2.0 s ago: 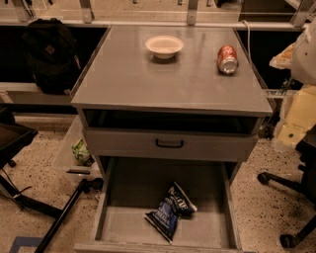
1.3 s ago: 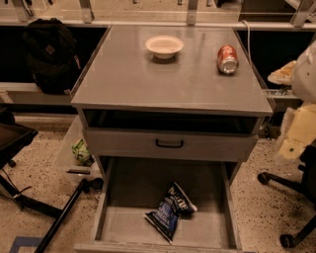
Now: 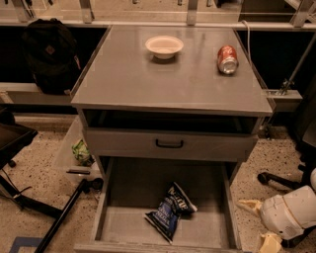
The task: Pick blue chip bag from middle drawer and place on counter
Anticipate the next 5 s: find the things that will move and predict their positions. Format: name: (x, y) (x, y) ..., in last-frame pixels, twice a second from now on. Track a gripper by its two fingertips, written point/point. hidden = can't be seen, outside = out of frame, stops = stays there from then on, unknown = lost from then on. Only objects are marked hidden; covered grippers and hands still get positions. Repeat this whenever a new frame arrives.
robot gripper with yellow fingers: (238, 203)/(259, 251) (233, 201)/(248, 251) (225, 195)/(229, 251) (226, 187)/(226, 246) (223, 179)/(224, 236) (221, 171)/(222, 226) (220, 164)/(220, 216) (219, 166)/(219, 217) (218, 174)/(219, 224) (208, 196)/(209, 243) (202, 201)/(204, 248)

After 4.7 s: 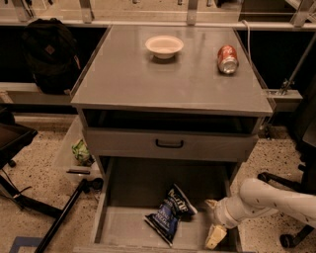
blue chip bag: (170, 214) (170, 216) (170, 217) (170, 218) (170, 219) (169, 219) (168, 221) (168, 223) (170, 225) (172, 227) (179, 223)
robot gripper with yellow fingers: (206, 201)/(208, 247) (199, 201)/(202, 248) (193, 200)/(198, 247) (188, 197)/(194, 245) (182, 194)/(190, 242) (180, 197)/(188, 245) (177, 200)/(184, 244) (178, 205)/(183, 240) (181, 211)/(184, 233) (184, 217)/(185, 226) (192, 214)/(193, 221)

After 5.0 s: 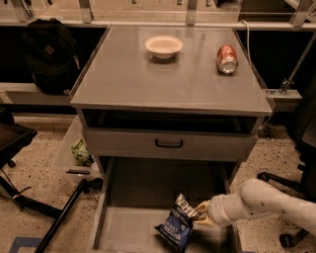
blue chip bag: (179, 223) (187, 216) (190, 211) (190, 205) (189, 198) (181, 200) (173, 202) (173, 181) (174, 158) (177, 131) (179, 105)
robot gripper with yellow fingers: (192, 214)/(193, 221) (202, 204)/(203, 211) (205, 198)/(206, 206) (205, 193)/(206, 201) (204, 186)/(204, 194) (198, 187)/(198, 196) (192, 188)/(193, 198) (192, 168)/(193, 179) (195, 146)/(195, 157) (198, 119)/(199, 130) (202, 92)/(202, 104)

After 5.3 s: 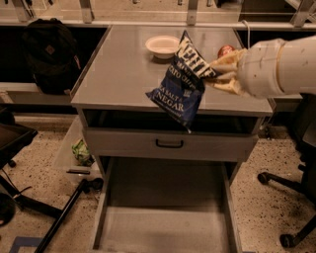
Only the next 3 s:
blue chip bag: (183, 82) (195, 67) (199, 59) (193, 52) (180, 62) stops
robot gripper with yellow fingers: (205, 68)/(206, 80) (215, 52)/(216, 63) (217, 44)/(217, 53) (210, 39)/(210, 47) (197, 50)/(196, 59) stops

